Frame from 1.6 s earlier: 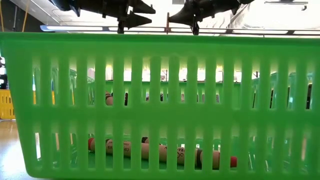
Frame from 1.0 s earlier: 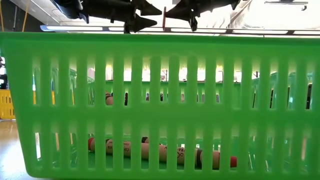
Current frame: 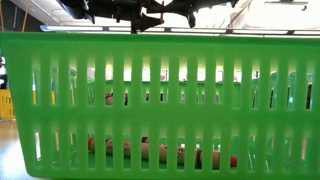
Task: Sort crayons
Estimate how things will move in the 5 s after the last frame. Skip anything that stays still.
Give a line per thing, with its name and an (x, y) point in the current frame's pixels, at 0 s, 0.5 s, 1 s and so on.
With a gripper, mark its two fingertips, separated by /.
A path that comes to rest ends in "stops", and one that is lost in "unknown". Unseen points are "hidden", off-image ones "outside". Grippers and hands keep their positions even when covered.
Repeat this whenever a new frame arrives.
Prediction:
red-orange crayon: (162, 12) (162, 14) (161, 15) (122, 48) (89, 73) hidden hidden hidden hidden hidden hidden
left gripper: (166, 10)/(164, 21) (166, 13)/(164, 21) (166, 16)/(164, 20) (122, 48)/(120, 50) (87, 77)/(84, 78) (78, 86)/(74, 87) (70, 89)/(65, 90) (62, 93)/(57, 93) (72, 91)/(61, 91) (87, 85)/(73, 86) (124, 66)/(112, 68)
right gripper: (162, 8)/(162, 10) (165, 12)/(165, 15) (167, 16)/(168, 19) (182, 27)/(184, 33) (184, 36)/(187, 42) (183, 45)/(189, 51) (182, 50)/(188, 56) (181, 56)/(188, 61) (182, 57)/(189, 62) (187, 61)/(194, 65) (205, 76)/(213, 80)

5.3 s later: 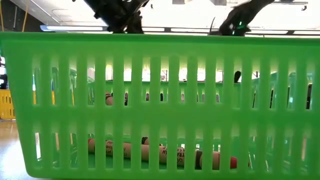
left gripper: (146, 54)/(136, 58) (152, 55)/(143, 60) (151, 58)/(142, 63) (150, 58)/(141, 63) (149, 58)/(140, 63) (149, 58)/(140, 63) (147, 58)/(138, 63) (141, 61)/(131, 66) (134, 63)/(124, 68) (133, 63)/(123, 67) (141, 58)/(132, 62)
right gripper: (216, 86)/(225, 89) (219, 103)/(228, 105) (220, 108)/(228, 109) (219, 109)/(227, 110) (221, 110)/(227, 110) (223, 110)/(227, 111) (228, 109)/(231, 109) (246, 96)/(250, 96) (265, 83)/(268, 83) (279, 78)/(283, 78) (287, 84)/(290, 84)

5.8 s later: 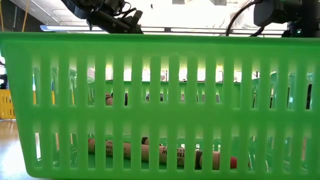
left gripper: (154, 50)/(146, 55) (164, 35)/(156, 42) (144, 53)/(133, 57) (122, 55)/(109, 57) (107, 52)/(92, 52) (101, 46)/(86, 46) (96, 40)/(79, 39) (81, 28)/(57, 26) (70, 19)/(40, 17) (62, 15)/(34, 15) (54, 11)/(27, 13)
right gripper: (299, 93)/(303, 93) (281, 90)/(290, 90) (250, 91)/(260, 92) (231, 95)/(241, 96) (218, 99)/(227, 99) (212, 102)/(219, 102) (207, 106)/(211, 106) (209, 45)/(214, 45) (209, 20)/(216, 20) (207, 47)/(219, 49) (205, 74)/(222, 77)

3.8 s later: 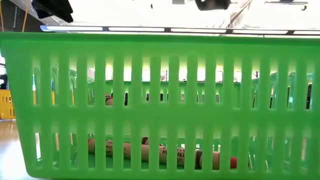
left gripper: (73, 21)/(43, 17) (65, 17)/(36, 16) (57, 13)/(30, 14) (37, 14)/(13, 13) (27, 19)/(2, 16) outside outside outside outside (43, 74)/(28, 74) (55, 78)/(42, 78)
right gripper: (210, 9)/(215, 9) (208, 36)/(218, 37) (206, 63)/(221, 66) (219, 75)/(233, 77) (246, 62)/(256, 63) (250, 54)/(256, 54) (243, 54)/(249, 54) (236, 56)/(241, 56) (221, 26)/(225, 27) (209, 8)/(212, 12) (203, 8)/(207, 12)

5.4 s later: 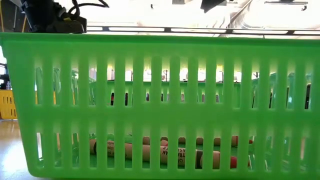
left gripper: (60, 81)/(47, 81) (74, 83)/(63, 83) (88, 92)/(78, 92) (95, 102)/(85, 102) (94, 106)/(85, 106) (94, 109)/(86, 109) (93, 110)/(88, 110) (94, 105)/(91, 105) (100, 90)/(97, 90) (113, 65)/(110, 66) (136, 53)/(134, 55)
right gripper: (201, 8)/(205, 13) (201, 10)/(205, 14) (201, 14)/(206, 18) (203, 21)/(208, 24) (205, 25)/(210, 27) (206, 26)/(211, 28) (206, 26)/(211, 28) (205, 29)/(210, 31) (202, 36)/(208, 38) (197, 50)/(205, 51) (189, 54)/(197, 58)

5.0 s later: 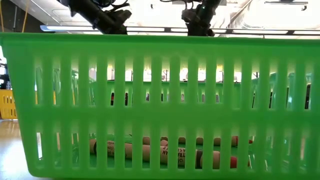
left gripper: (136, 53)/(134, 55) (152, 46)/(150, 48) (164, 36)/(162, 38) (167, 31)/(166, 34) (168, 30)/(166, 33) (168, 30)/(166, 33) (168, 31)/(166, 34) (167, 33)/(162, 39) (167, 34)/(162, 39) (166, 36)/(161, 41) (165, 37)/(160, 43)
right gripper: (189, 54)/(197, 58) (176, 33)/(179, 39) (172, 23)/(174, 29) (170, 20)/(172, 28) (167, 23)/(170, 30) (164, 28)/(166, 33) (162, 30)/(163, 33) (174, 37)/(175, 39) (235, 59)/(238, 60) (250, 68)/(253, 69) (265, 77)/(269, 77)

